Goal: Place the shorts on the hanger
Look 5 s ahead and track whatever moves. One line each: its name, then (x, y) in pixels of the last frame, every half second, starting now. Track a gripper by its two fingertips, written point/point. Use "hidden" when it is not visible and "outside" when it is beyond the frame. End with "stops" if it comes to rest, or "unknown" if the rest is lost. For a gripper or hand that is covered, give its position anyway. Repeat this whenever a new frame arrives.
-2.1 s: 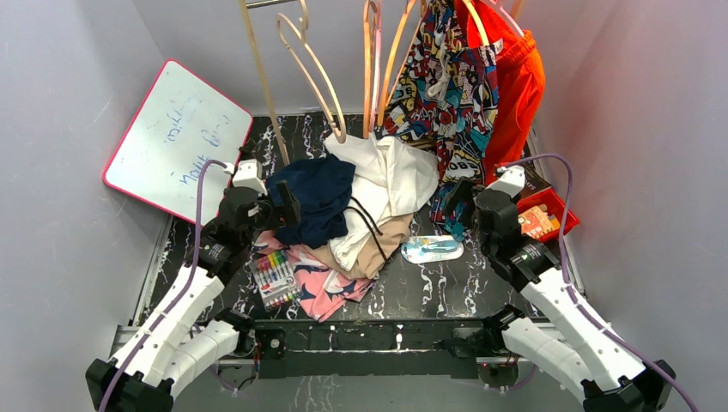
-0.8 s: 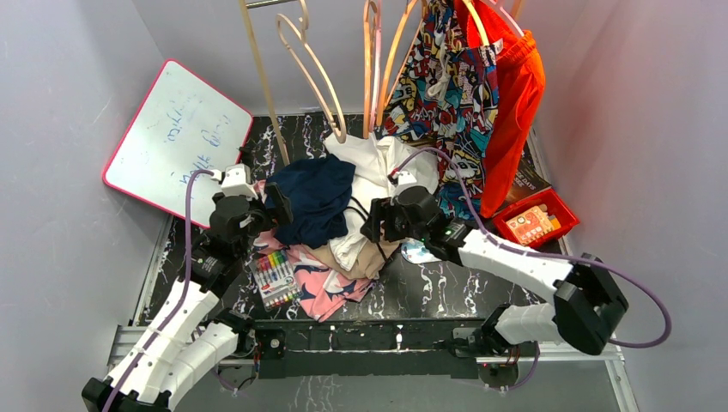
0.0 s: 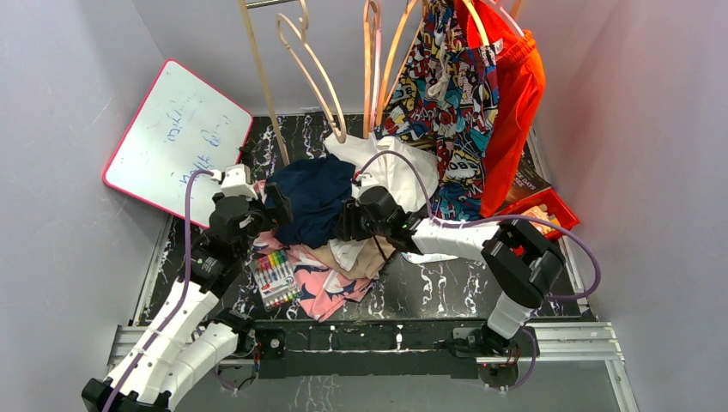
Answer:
navy blue shorts: (312, 200) (314, 200) (339, 207) (340, 224) (336, 228) (339, 235) (339, 234) (337, 241) (334, 252) (328, 257) (325, 257)
robot's left gripper: (252, 205)/(288, 199) (253, 205)/(288, 199) (254, 205)/(290, 200) (255, 206)/(290, 200) (288, 208)/(319, 212) (337, 236)/(362, 248) (349, 249)/(360, 254) (332, 194)/(334, 195) (292, 253)/(296, 252) (286, 237)/(321, 228) (316, 251)/(346, 246)
robot's right gripper: (334, 230)/(346, 228) (338, 222)/(338, 222) (391, 205)/(391, 205) (394, 250)/(394, 250) (376, 254)/(376, 254) (382, 270)/(382, 270) (379, 269)/(379, 269) (388, 232)/(388, 232) (398, 265)/(398, 265) (385, 270)/(385, 270) (355, 274)/(355, 274)

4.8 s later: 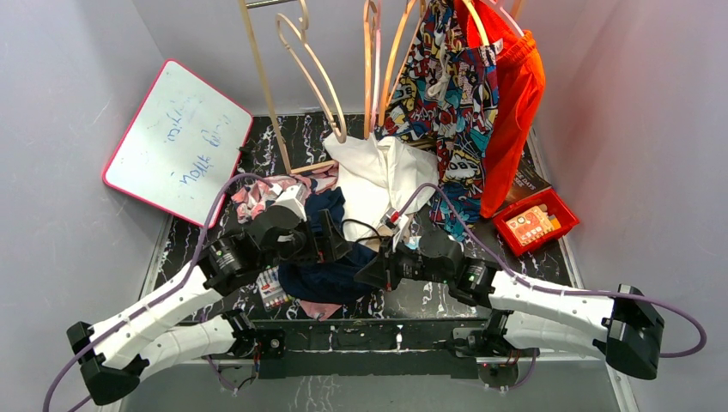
navy blue shorts: (325, 257) (325, 257) (325, 255) (325, 252) (325, 250) (325, 249) (331, 245) (340, 249) (344, 253) stops
robot's left gripper: (319, 248)/(350, 245) (297, 265)/(329, 257) (314, 262)/(316, 262) (305, 237)/(307, 238) (309, 239)/(311, 240) (308, 239)/(310, 240) (312, 194)/(314, 195) (309, 229)/(336, 235) (312, 261)/(342, 267) (344, 300)/(373, 319) (353, 294)/(365, 300)
robot's right gripper: (356, 274)/(356, 274) (354, 278)/(354, 278) (344, 305)/(351, 291) (355, 248)/(371, 233) (325, 252)/(340, 235) (326, 229)/(326, 229) (382, 190)/(382, 190) (403, 236)/(403, 236) (398, 229)/(398, 229) stops

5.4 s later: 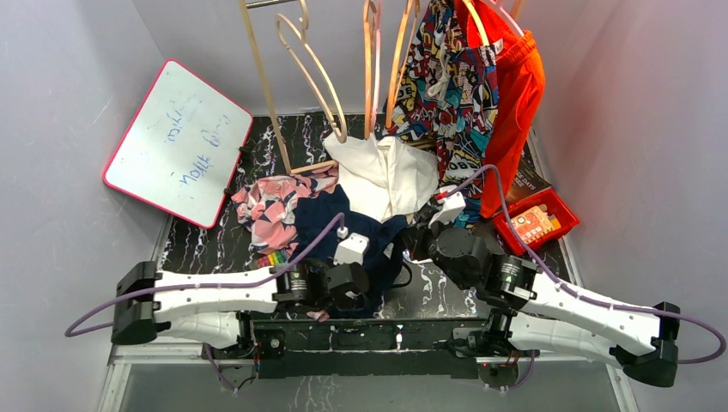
navy blue shorts: (347, 253) (338, 237) (335, 242) (334, 247) (334, 248) (338, 240) (349, 217) (357, 212) (361, 233) (359, 247) (357, 231)
robot's left gripper: (351, 289)/(353, 290) (296, 214)/(298, 214) (289, 221)/(291, 221) (287, 226)/(290, 226) (288, 228)/(291, 227) (290, 229)/(292, 229) (269, 153)/(272, 153) (258, 146)/(260, 147) (248, 138)/(250, 140) (300, 161)/(302, 162) (286, 153)/(289, 153)
robot's right gripper: (401, 227)/(401, 227) (392, 210)/(392, 210) (375, 215)/(375, 215) (376, 222)/(384, 221) (379, 233)/(394, 230) (376, 234)/(385, 233) (418, 152)/(418, 152) (440, 161)/(440, 161) (478, 150)/(478, 150) (421, 165)/(421, 165) (404, 169)/(404, 169)

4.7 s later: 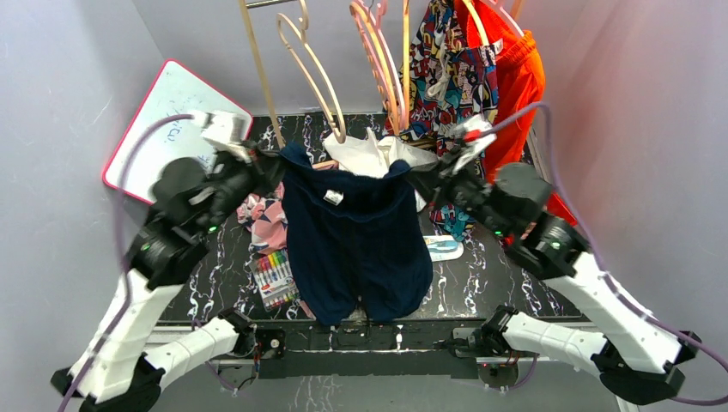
navy blue shorts: (356, 241) (358, 225) (364, 255) (364, 258) (365, 267) stops
robot's left gripper: (287, 153)/(290, 154) (252, 177)/(254, 180) (304, 162)/(306, 163) (292, 181)/(294, 181) (300, 210)/(302, 210) (293, 224)/(312, 220) (282, 219)/(317, 213) (280, 211)/(315, 211) (286, 224)/(318, 222) (298, 221)/(303, 221) (292, 209)/(295, 208)
robot's right gripper: (404, 170)/(404, 170) (463, 167)/(463, 167) (404, 165)/(404, 165) (402, 183)/(402, 183) (402, 200)/(402, 200) (400, 212)/(402, 212) (390, 220)/(409, 216) (389, 224)/(408, 218) (394, 224)/(410, 221) (400, 219)/(400, 219) (409, 205)/(409, 205)

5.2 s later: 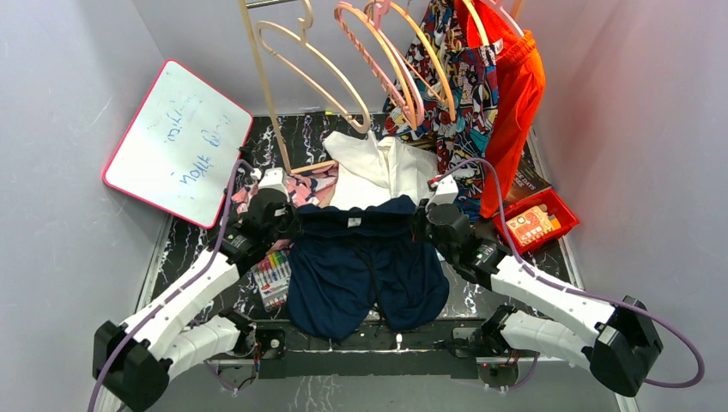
robot's left gripper: (296, 218)/(298, 218) (295, 233)/(304, 231) (275, 224)/(309, 217) (266, 204)/(303, 203) (270, 218)/(305, 218) (272, 218)/(307, 218) stops
robot's right gripper: (411, 216)/(411, 216) (413, 231)/(415, 231) (400, 226)/(426, 221) (416, 143)/(448, 136) (420, 78)/(453, 78) (468, 63)/(495, 70) (457, 63)/(484, 67) (447, 67)/(468, 69) (444, 71)/(461, 72) (440, 73)/(454, 74) (427, 77)/(438, 77)

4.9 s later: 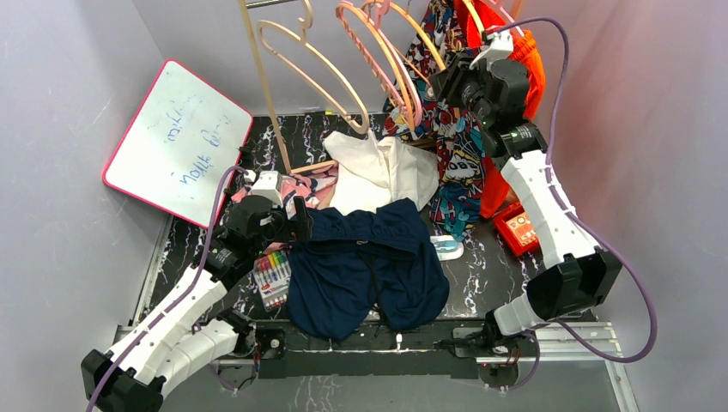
orange plastic hanger: (420, 50) (420, 48) (425, 45) (425, 43) (428, 42) (428, 43) (429, 47) (434, 62) (457, 97) (466, 165) (464, 201)
robot's left gripper: (276, 218)/(311, 219) (277, 218)/(311, 219) (278, 217)/(312, 218) (279, 217)/(313, 218) (279, 217)/(313, 218) (280, 217)/(314, 218) (280, 217)/(314, 218) (280, 217)/(314, 218) (272, 215)/(307, 215) (258, 214)/(294, 211) (270, 207)/(304, 216)
robot's right gripper: (431, 76)/(444, 77) (427, 73)/(435, 73) (419, 66)/(435, 66) (423, 59)/(429, 59) (422, 56)/(425, 56) (423, 56)/(425, 56) (424, 59)/(427, 59) (433, 72)/(435, 72) (464, 121)/(467, 121) (474, 197)/(477, 197) (453, 236)/(455, 235)

